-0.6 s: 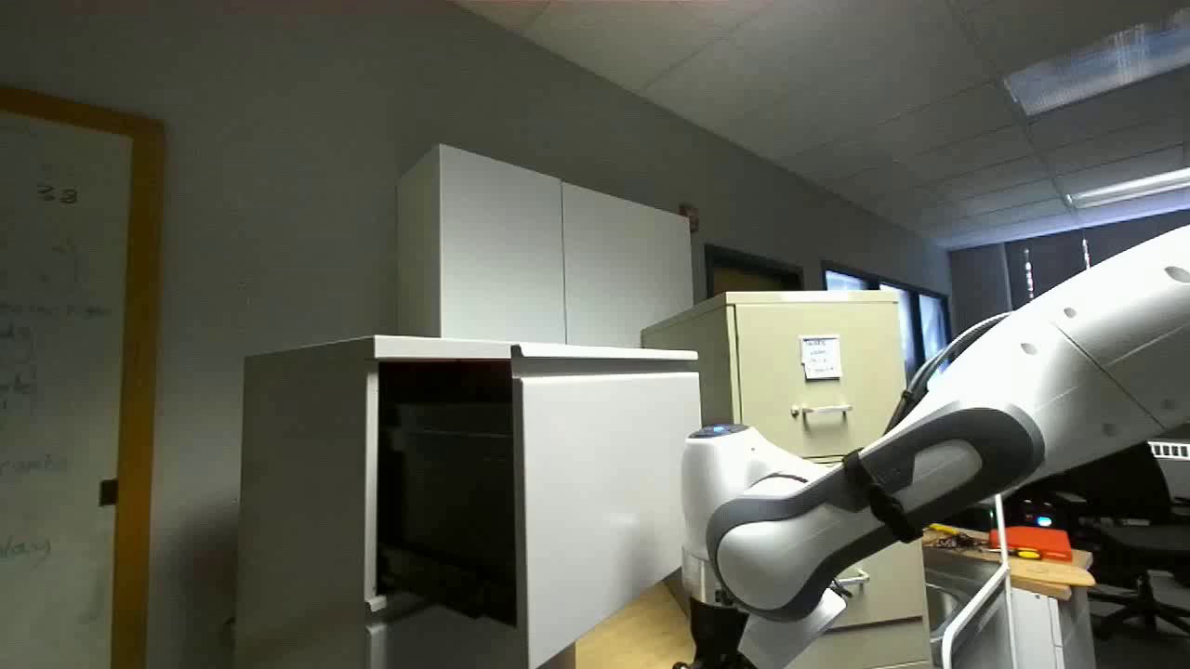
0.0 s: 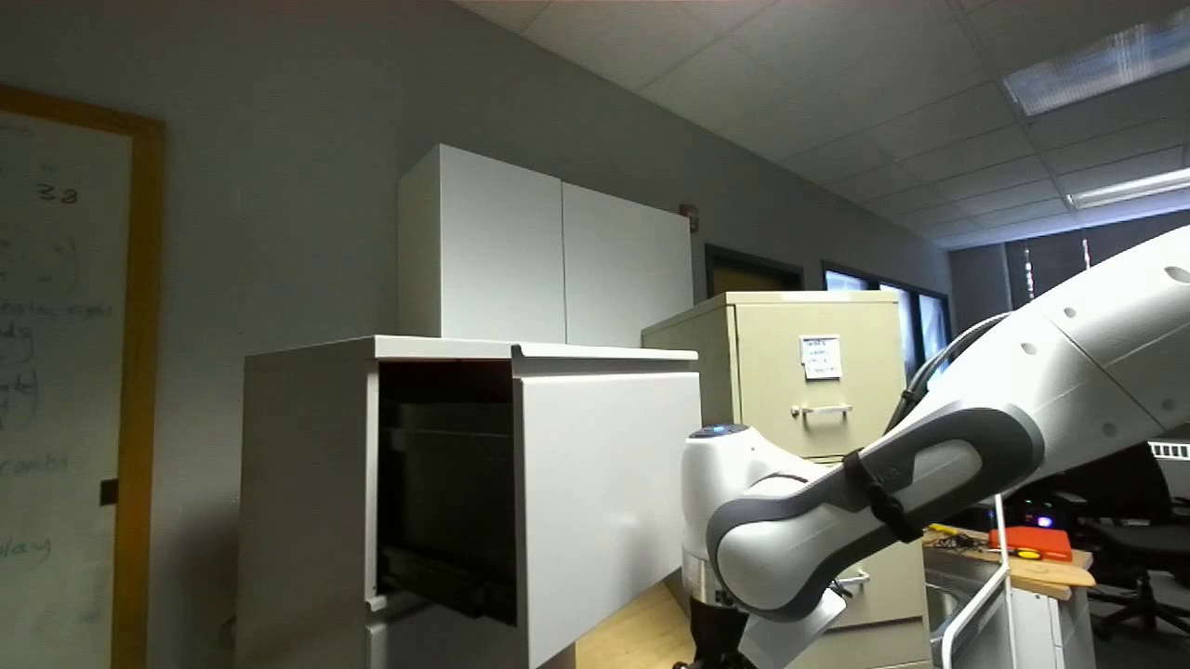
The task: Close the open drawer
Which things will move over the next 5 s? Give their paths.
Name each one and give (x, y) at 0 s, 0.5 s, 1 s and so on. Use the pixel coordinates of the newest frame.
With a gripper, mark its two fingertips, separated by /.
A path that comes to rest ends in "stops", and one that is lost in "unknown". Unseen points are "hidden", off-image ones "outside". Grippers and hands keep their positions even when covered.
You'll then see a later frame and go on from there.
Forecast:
white cabinet drawer: (541, 487) (541, 487) (541, 487) (541, 487) (541, 487) (540, 487) (535, 486) (529, 485) (517, 483) (494, 479) (468, 474)
gripper: outside outside outside (732, 649)/outside (716, 571)/(675, 587) (670, 518)/(657, 519) (658, 510)/(654, 509) (632, 500)/(627, 499) (596, 504)/(592, 503) (556, 494)/(552, 494) (511, 497)/(508, 497)

